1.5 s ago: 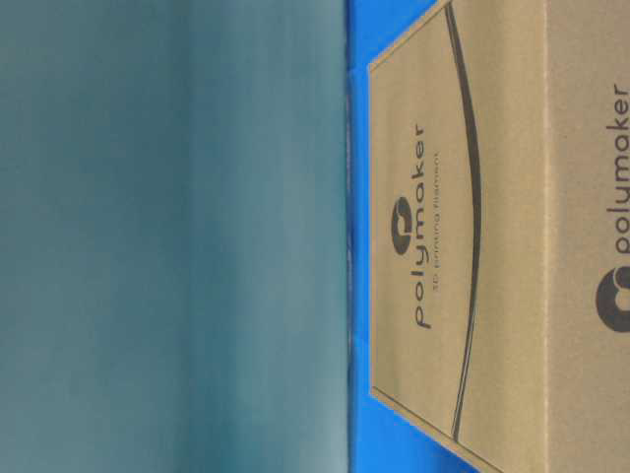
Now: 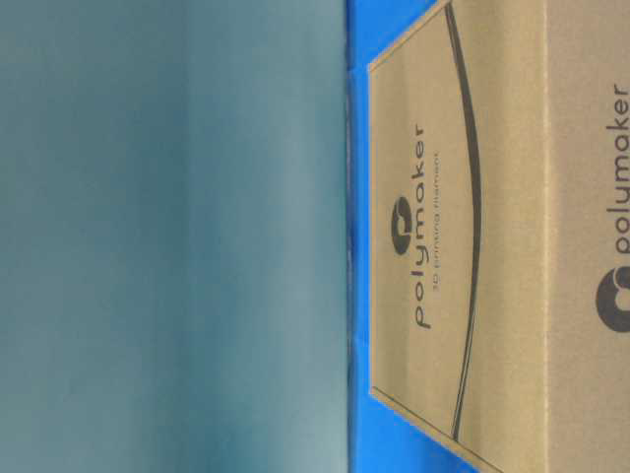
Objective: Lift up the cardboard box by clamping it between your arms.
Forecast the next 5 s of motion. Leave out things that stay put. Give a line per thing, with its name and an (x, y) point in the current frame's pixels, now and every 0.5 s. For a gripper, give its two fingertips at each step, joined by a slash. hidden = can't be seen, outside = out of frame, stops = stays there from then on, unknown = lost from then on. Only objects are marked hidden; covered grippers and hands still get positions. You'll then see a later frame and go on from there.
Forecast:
brown Polymaker cardboard box: (527, 231) (527, 231) (527, 232) (527, 233) (481, 230) (364, 220) (270, 213) hidden hidden (27, 212) (264, 225)
left gripper: outside (448, 465)/(472, 471) (450, 454)/(476, 466) (453, 440)/(480, 457) (411, 430)/(434, 454) (304, 425)/(314, 460) (217, 422)/(217, 465) outside outside outside (218, 432)/(218, 471)
right gripper: outside outside outside outside (417, 24)/(439, 0) (309, 13)/(321, 0) (222, 4)/(224, 0) outside outside outside (203, 10)/(208, 0)

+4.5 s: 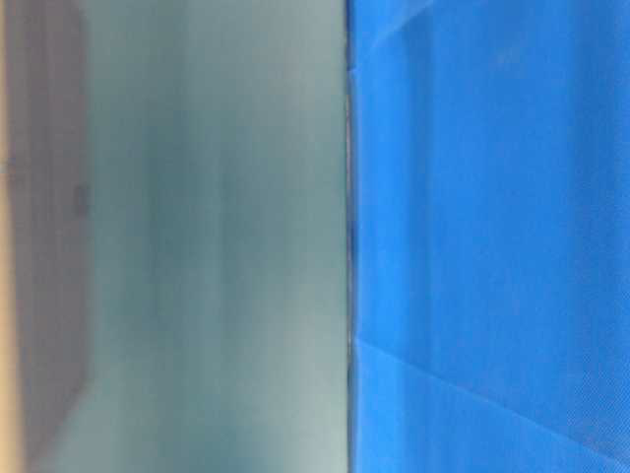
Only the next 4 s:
brown Polymaker cardboard box: (25, 212) (262, 225) (440, 226) (503, 235) (523, 229) stops
left gripper: outside (217, 432)/(217, 471) (361, 428)/(390, 463) (440, 436)/(476, 468) (453, 434)/(496, 465) (453, 438)/(490, 467) outside outside outside
right gripper: outside (202, 10)/(207, 0) (348, 10)/(371, 0) (425, 27)/(452, 0) (457, 22)/(483, 0) (461, 17)/(487, 0) outside outside outside

